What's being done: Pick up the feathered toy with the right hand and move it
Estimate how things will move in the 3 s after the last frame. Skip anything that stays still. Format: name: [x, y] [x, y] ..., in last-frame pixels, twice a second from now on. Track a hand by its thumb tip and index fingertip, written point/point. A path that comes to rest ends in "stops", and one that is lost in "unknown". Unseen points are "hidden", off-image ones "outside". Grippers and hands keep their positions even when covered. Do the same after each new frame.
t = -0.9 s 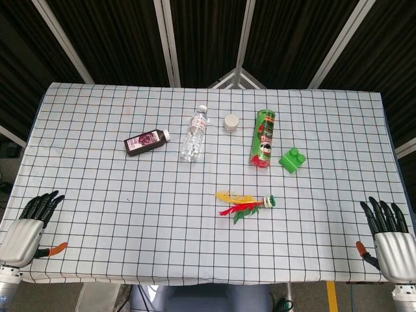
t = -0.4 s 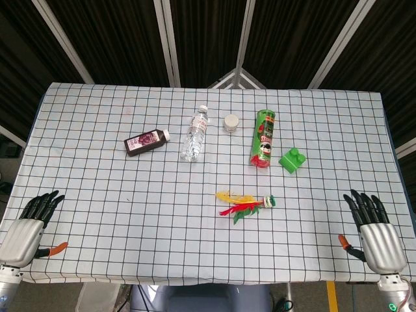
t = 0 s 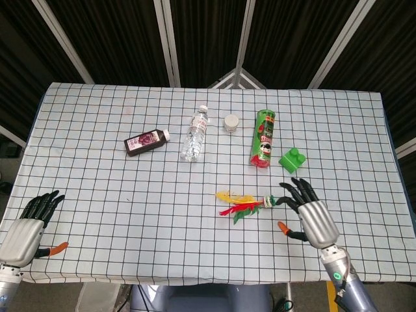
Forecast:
colorful feathered shuttlecock: [247, 205] [247, 205] [247, 205] [248, 206] [252, 201] [265, 187] [290, 181]
right robot hand: [279, 222]/[276, 203] [237, 222]/[234, 209] [227, 220]/[225, 211] [226, 218]/[226, 214] [232, 209]/[233, 206] [274, 186]/[276, 182] [308, 192]/[314, 164]

